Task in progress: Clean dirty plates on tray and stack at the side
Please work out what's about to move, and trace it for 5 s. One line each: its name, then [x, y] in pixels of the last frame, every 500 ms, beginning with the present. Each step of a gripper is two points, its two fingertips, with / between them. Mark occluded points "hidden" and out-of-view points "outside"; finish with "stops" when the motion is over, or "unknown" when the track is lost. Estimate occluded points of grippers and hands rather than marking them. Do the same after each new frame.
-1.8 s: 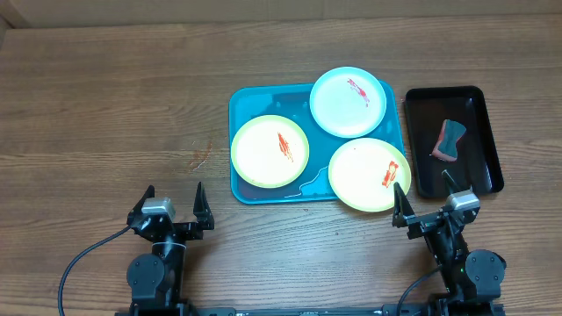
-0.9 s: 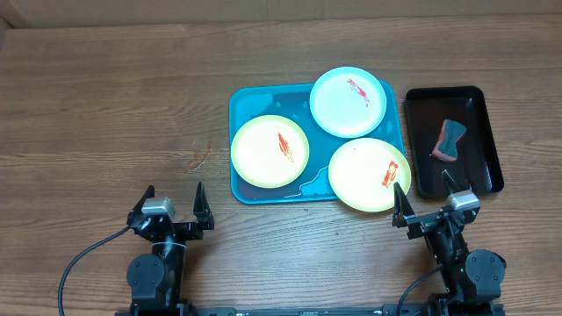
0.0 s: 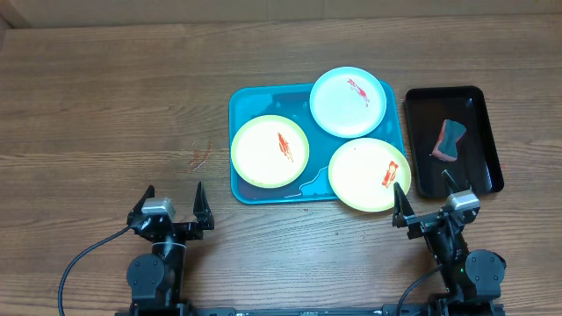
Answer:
robot's left gripper: [154, 188]/[199, 184] [154, 188]/[199, 184] [154, 188]/[199, 184] [154, 188]/[199, 184] [174, 184]/[218, 190] [161, 186]/[210, 193] [159, 165]/[211, 173] [227, 132]/[277, 152] [269, 138]/[312, 161] [246, 144]/[282, 148] [222, 163]/[238, 157]
robot's right gripper: [392, 187]/[438, 174] [392, 187]/[438, 174] [392, 187]/[438, 174] [393, 186]/[439, 173] [389, 188]/[434, 171] [386, 190]/[431, 171] [392, 155]/[439, 137] [390, 129]/[434, 117] [386, 146]/[428, 138] [428, 124]/[461, 138] [442, 120]/[471, 137]

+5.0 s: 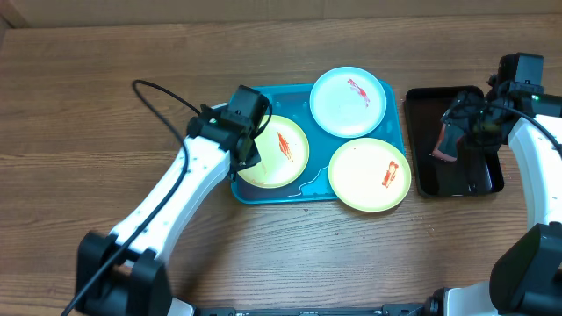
robot's left gripper: [222, 163]/[238, 157] [230, 166]/[240, 161] [234, 170]/[244, 165] [238, 171]/[246, 167] [238, 174]/[246, 170] [243, 172]/[244, 172] [237, 169]/[239, 168] [239, 162]/[239, 162] stops
robot's right gripper: [442, 120]/[471, 137] [445, 121]/[476, 136] [445, 122]/[476, 137] [444, 122]/[476, 137] [444, 123]/[476, 137] [444, 123]/[476, 137] [440, 128]/[470, 142] [439, 130]/[469, 144] [436, 131]/[466, 144] [431, 139]/[461, 154] [430, 135]/[459, 148]

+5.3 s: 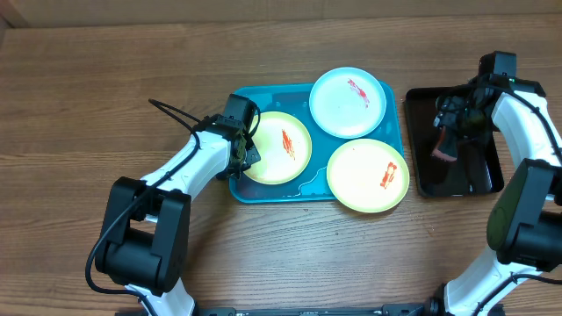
pink and green sponge: [449, 140] [449, 140] [449, 141] [449, 141] [452, 136] [454, 126] [429, 121] [364, 118] [294, 126] [294, 141] [286, 146]
robot's right gripper: [435, 129]/[461, 139] [443, 133]/[461, 138] [442, 140]/[457, 144] [441, 141]/[454, 145] [449, 147]/[449, 148] [455, 130]/[455, 130] [431, 126]/[431, 126] [344, 119]/[344, 119] [293, 136]/[293, 136] [292, 145]/[292, 145] [275, 154]/[275, 154]

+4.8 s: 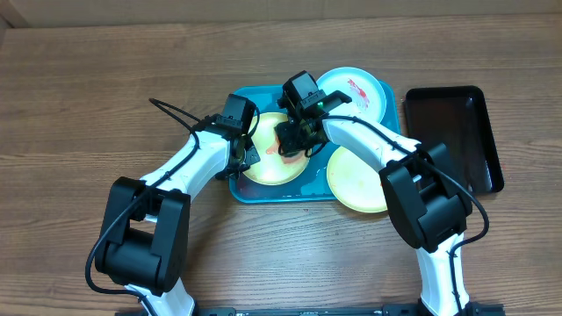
yellow plate with red stain: [273, 148] [275, 147] [276, 147] [275, 149] [276, 149] [277, 150] [276, 151] [276, 150] [277, 149] [272, 145] [259, 137]
pink and green sponge: [291, 143] [279, 149] [290, 138] [283, 154] [293, 145] [280, 139] [287, 164] [286, 140] [291, 133] [348, 117] [429, 97]
robot's left gripper: [239, 164]/[239, 164] [239, 164]/[240, 164] [241, 164]/[241, 164] [240, 165]/[240, 165] [242, 164]/[242, 164] [242, 165]/[242, 165] [241, 165]/[242, 165] [242, 165]/[242, 165] [242, 165]/[242, 165] [241, 163]/[241, 163] [223, 136]/[224, 136]
robot's right gripper: [285, 149]/[285, 149] [281, 152]/[281, 152] [292, 136]/[292, 136] [277, 160]/[277, 160] [296, 154]/[296, 154] [277, 144]/[277, 144] [291, 168]/[291, 168] [295, 134]/[295, 134] [277, 142]/[277, 142] [348, 102]/[348, 102] [431, 104]/[431, 104]

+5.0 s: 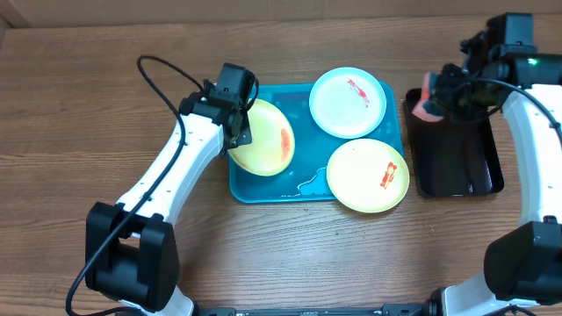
yellow plate with red stain: [259, 137] [263, 120] [249, 99] [246, 92] [252, 96] [260, 123] [227, 130] [197, 126] [189, 133] [187, 140] [187, 144]
pink and green sponge: [429, 97] [443, 104] [443, 104] [443, 106] stops
robot's left gripper: [223, 136]/[224, 136] [236, 122]/[236, 122] [225, 106]/[225, 106] [226, 97]/[226, 97] [230, 98]/[230, 98] [231, 124]/[232, 124] [185, 134]/[185, 134] [160, 139]/[160, 139] [158, 149]/[158, 149] [159, 167]/[165, 158] [163, 147]/[177, 138]
robot's right gripper: [431, 104]/[431, 104] [442, 109]/[442, 109] [442, 110]/[442, 110] [442, 112]/[442, 112] stops

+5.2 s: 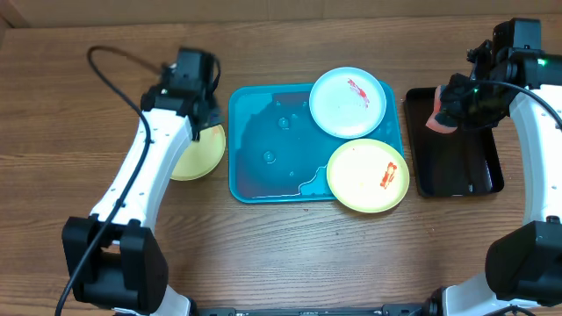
light blue plate with red stain: [348, 102] [348, 102] [348, 102] [348, 102] [348, 103] [326, 110] [296, 136] [287, 142] [284, 142] [287, 141] [292, 138]
pink and green sponge: [443, 110] [443, 110] [443, 111] [443, 111] [443, 111] [440, 110] [416, 108] [362, 114] [354, 114] [343, 119] [318, 137]
robot's left gripper: [189, 118]/[209, 112] [262, 82]/[292, 81] [298, 109]/[316, 104] [305, 116]/[318, 112] [315, 113]/[315, 113] [282, 114]/[283, 114] [259, 136]/[259, 136] [249, 140]/[250, 140] [248, 140]/[248, 140] [249, 140]/[249, 140] [255, 138]/[255, 138]
robot's right gripper: [442, 114]/[442, 114] [441, 114]/[442, 115] [441, 116]/[441, 116] [441, 116]/[442, 116] [441, 116]/[441, 117] [441, 115]/[441, 115] [410, 110]/[410, 110] [354, 120]/[354, 120] [353, 120]/[353, 120] [342, 110]/[342, 110] [310, 143]/[310, 143]

